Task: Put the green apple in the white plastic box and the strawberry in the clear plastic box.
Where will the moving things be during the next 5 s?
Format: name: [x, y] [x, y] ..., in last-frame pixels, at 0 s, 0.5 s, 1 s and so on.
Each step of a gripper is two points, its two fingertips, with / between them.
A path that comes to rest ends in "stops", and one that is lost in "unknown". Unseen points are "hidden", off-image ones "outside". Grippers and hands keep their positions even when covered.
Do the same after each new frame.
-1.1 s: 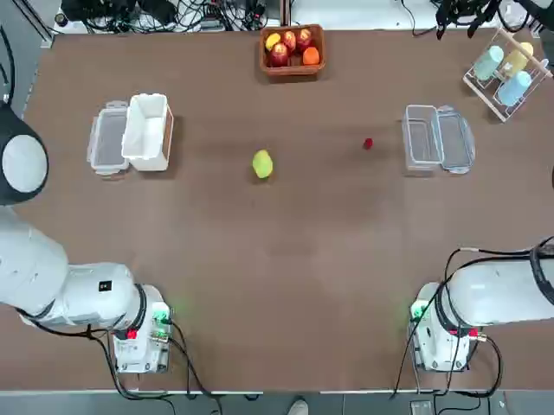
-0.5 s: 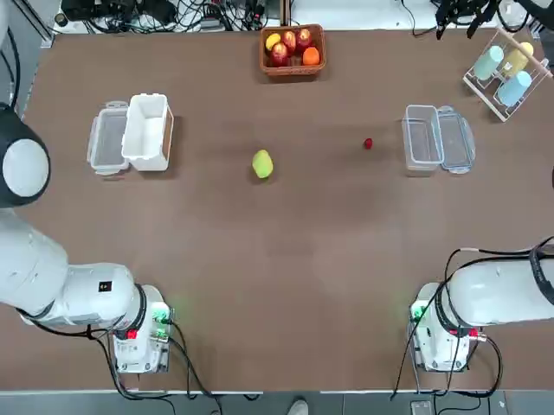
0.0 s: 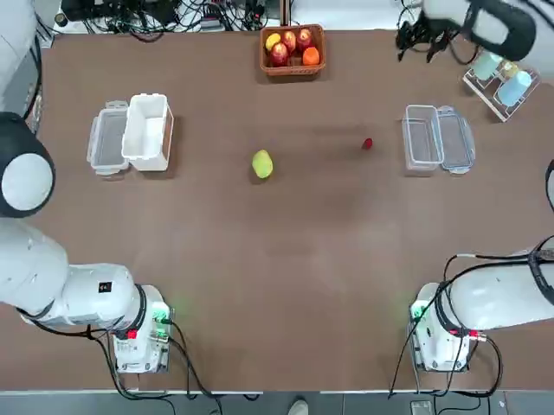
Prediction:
green apple: [262, 164] [262, 164] [262, 164] [262, 164] [263, 165] [262, 165] [262, 166] [261, 166] [252, 159] [217, 143] [175, 125]
left gripper: [134, 25]/[164, 22] [174, 73]/[202, 68] [213, 122]/[240, 115] [238, 156]/[263, 147] [245, 166]/[270, 157] [247, 168]/[271, 160] [248, 169]/[271, 162] [250, 170]/[272, 163] [242, 163]/[264, 156] [206, 146]/[228, 140] [163, 128]/[186, 122]
right gripper: [400, 61]/[428, 62] [383, 89]/[408, 92] [365, 118]/[387, 122] [360, 140]/[379, 145] [358, 145]/[376, 150] [358, 146]/[374, 150] [359, 146]/[372, 149] [359, 145]/[369, 149] [360, 147]/[369, 150] [372, 139]/[382, 141] [388, 128]/[397, 130]

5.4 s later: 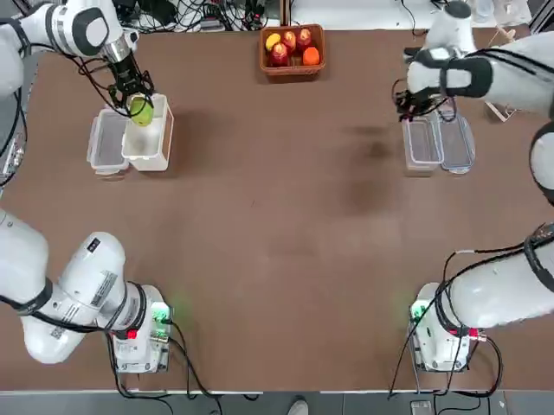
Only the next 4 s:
green apple: [141, 111] [147, 127] [149, 135] stops
left gripper: [129, 114]/[152, 107] [131, 119]/[156, 112] [122, 98]/[150, 91] [107, 60]/[137, 53] [86, 31]/[117, 27] [84, 26]/[114, 22] stops
right gripper: [400, 120]/[409, 121] [417, 124]/[426, 125] [423, 129]/[432, 129] [420, 134]/[430, 135] [419, 136]/[432, 136] [420, 127]/[440, 126] [426, 95]/[451, 95] [432, 59]/[461, 59] [441, 40]/[473, 40]

